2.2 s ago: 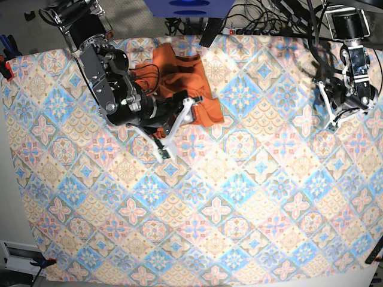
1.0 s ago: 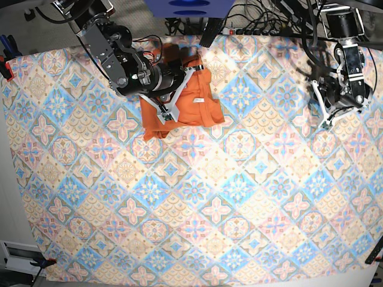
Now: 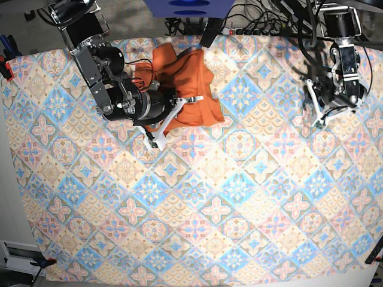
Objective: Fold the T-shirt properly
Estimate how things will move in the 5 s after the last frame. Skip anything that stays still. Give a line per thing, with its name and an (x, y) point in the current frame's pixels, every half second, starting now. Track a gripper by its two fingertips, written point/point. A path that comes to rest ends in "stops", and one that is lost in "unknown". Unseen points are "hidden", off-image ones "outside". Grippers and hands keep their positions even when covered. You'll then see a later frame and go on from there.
orange T-shirt: (178, 93) (178, 93) (178, 93) (175, 95) (167, 102) (161, 107) (154, 113) (152, 116) (152, 122) (152, 128) (143, 132)
robot's left gripper: (321, 96)/(312, 90) (272, 85)/(265, 78) (248, 69)/(242, 61) (217, 68)/(212, 60) (206, 84)/(200, 77) (207, 118)/(200, 112) (198, 133)/(189, 125) (241, 112)/(237, 107) (196, 81)/(194, 78) (176, 86)/(175, 84) (189, 121)/(183, 115)
robot's right gripper: (178, 99)/(173, 99) (175, 101)/(170, 102) (162, 106)/(158, 105) (149, 111)/(145, 110) (132, 110)/(128, 109) (116, 97)/(113, 96) (116, 92)/(112, 90) (113, 94)/(109, 93) (112, 99)/(109, 98) stops

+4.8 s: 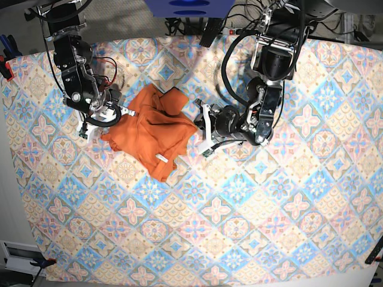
orange T-shirt: (151, 131) (130, 135) (133, 142) stops
robot's left gripper: (203, 116)/(202, 115) (169, 120)/(164, 117) (175, 140)/(170, 137) (177, 143)/(165, 137) (214, 150)/(202, 146) (266, 138)/(255, 130) (288, 118)/(280, 111) (291, 95)/(285, 89) (267, 44)/(261, 39) (266, 9)/(260, 4) outside
robot's right gripper: (112, 98)/(109, 97) (113, 98)/(110, 96) (135, 87)/(132, 85) (135, 97)/(131, 96) (161, 105)/(157, 105) (140, 97)/(136, 96) (70, 92)/(67, 89) (36, 54)/(34, 52) (22, 17)/(20, 16) outside outside

